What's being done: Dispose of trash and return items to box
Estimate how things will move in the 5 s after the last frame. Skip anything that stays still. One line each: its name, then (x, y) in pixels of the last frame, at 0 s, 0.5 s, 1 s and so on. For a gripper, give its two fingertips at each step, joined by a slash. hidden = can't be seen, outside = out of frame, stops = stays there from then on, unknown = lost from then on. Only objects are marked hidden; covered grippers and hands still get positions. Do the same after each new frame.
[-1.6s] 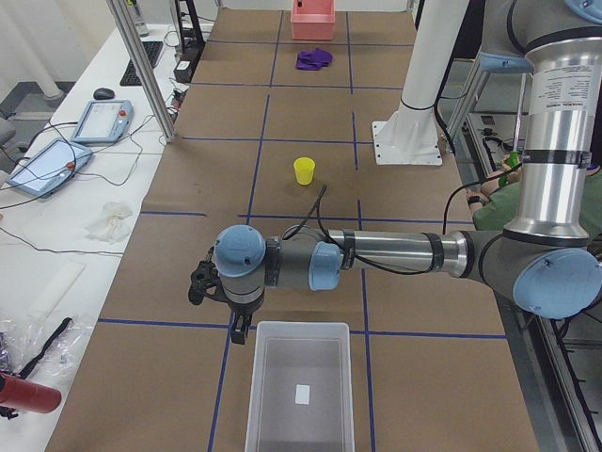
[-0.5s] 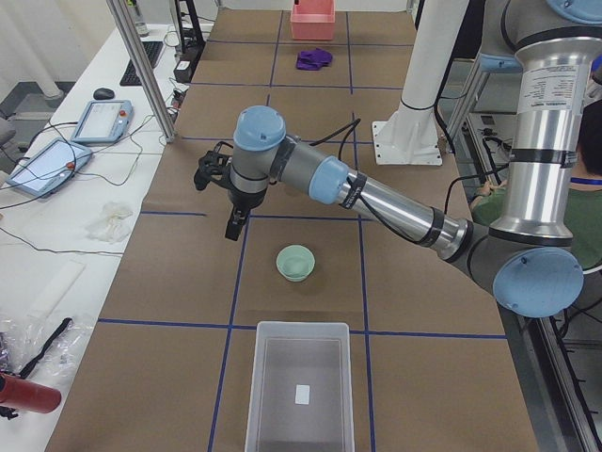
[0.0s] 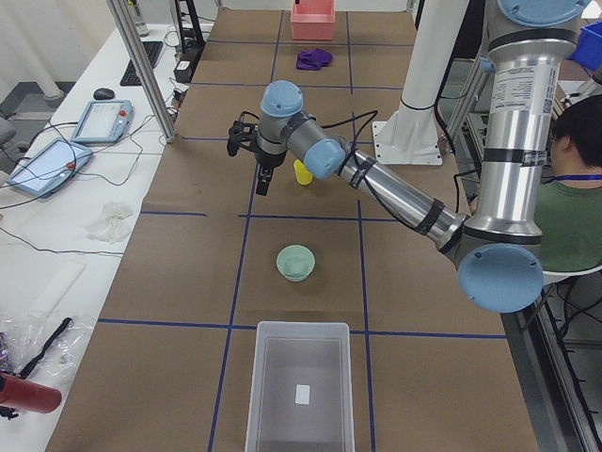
yellow cup: (304, 170) (304, 170) (304, 170) (304, 170) (304, 170) (291, 158) (276, 144) (260, 146) (243, 154) (225, 181) (207, 212)
robot's left gripper: (264, 191)/(270, 165) (291, 181)/(291, 159) (301, 182)/(299, 162) (307, 185)/(305, 168) (309, 179)/(309, 175) (296, 167)/(296, 166) (280, 149)/(280, 148) (256, 149)/(256, 149) (240, 158)/(240, 158) (218, 179)/(219, 178) (198, 206)/(198, 206)
robot's right gripper: (298, 6)/(297, 0) (297, 6)/(296, 1) (296, 6)/(296, 1) (296, 6)/(296, 1) (295, 5)/(295, 0) (293, 13)/(294, 8) (295, 38)/(297, 31) (308, 55)/(309, 48) (311, 62)/(312, 53) (312, 62)/(313, 54) (312, 59)/(312, 58)

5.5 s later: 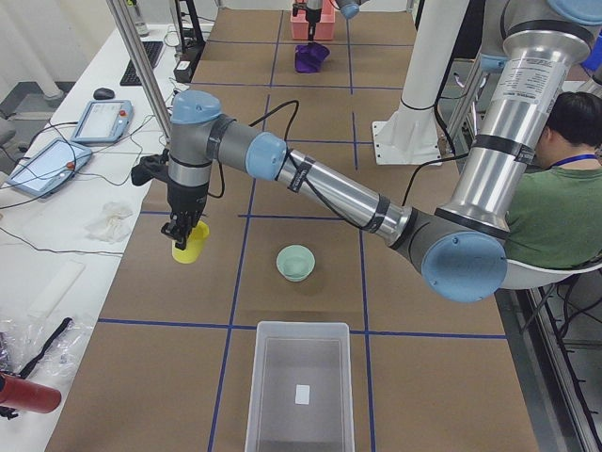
yellow cup: (190, 242) (229, 283) (268, 324) (291, 345) (296, 346) stops
purple cloth: (311, 57) (312, 43) (313, 28) (310, 14) (307, 5) (307, 3) (307, 1) hidden hidden hidden hidden
robot's left gripper: (181, 249)/(182, 248) (215, 313)/(216, 312) (273, 346)/(273, 345) (288, 358)/(288, 357) (296, 358)/(296, 357) (296, 355)/(297, 348) (292, 354)/(299, 322) (270, 318)/(282, 287) (258, 291)/(266, 261) (278, 288)/(282, 260) (288, 288)/(290, 265)
robot's right gripper: (310, 48)/(310, 48) (310, 29)/(310, 29) (312, 15)/(312, 15) outside outside outside outside outside outside outside outside

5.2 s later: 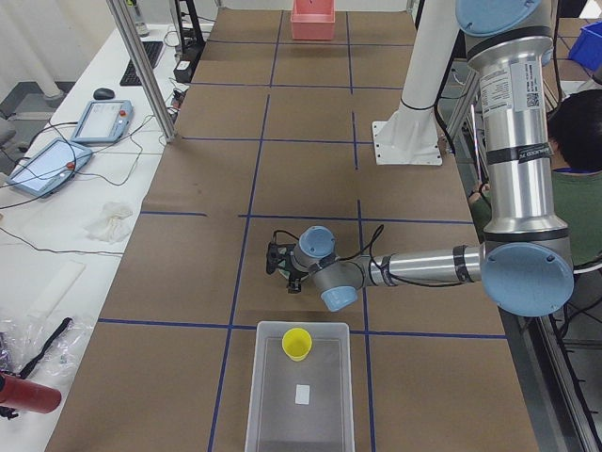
pale green bowl: (295, 263) hidden hidden hidden hidden (249, 281) (252, 306) (258, 351) (274, 382) (289, 413) (299, 429)
robot's left gripper: (289, 286)/(290, 267) (292, 265)/(293, 264) (298, 249)/(298, 248) (299, 248)/(300, 247) (283, 260)/(284, 259) (253, 280)/(253, 279) (238, 322)/(238, 321) (250, 372)/(250, 371) (269, 409)/(269, 407) (287, 426)/(287, 423) (272, 432)/(278, 394)
robot's right gripper: outside outside outside outside outside outside (304, 0)/outside (300, 7)/(299, 0) stops

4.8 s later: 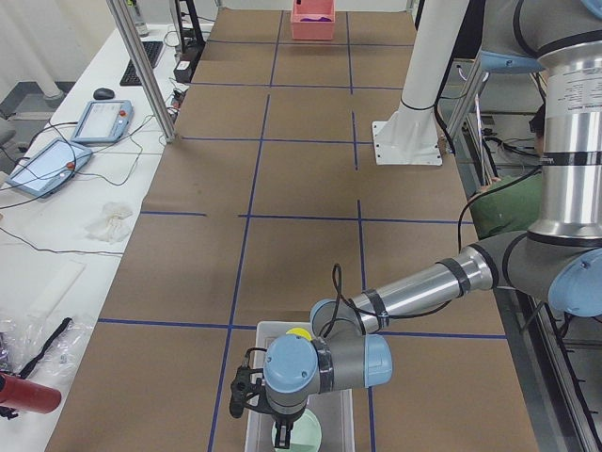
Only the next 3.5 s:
robot's left gripper: (283, 434)/(286, 410) (251, 412)/(263, 370) (230, 373)/(247, 336) (239, 319)/(252, 287) (248, 321)/(261, 289) (253, 338)/(265, 303) stops

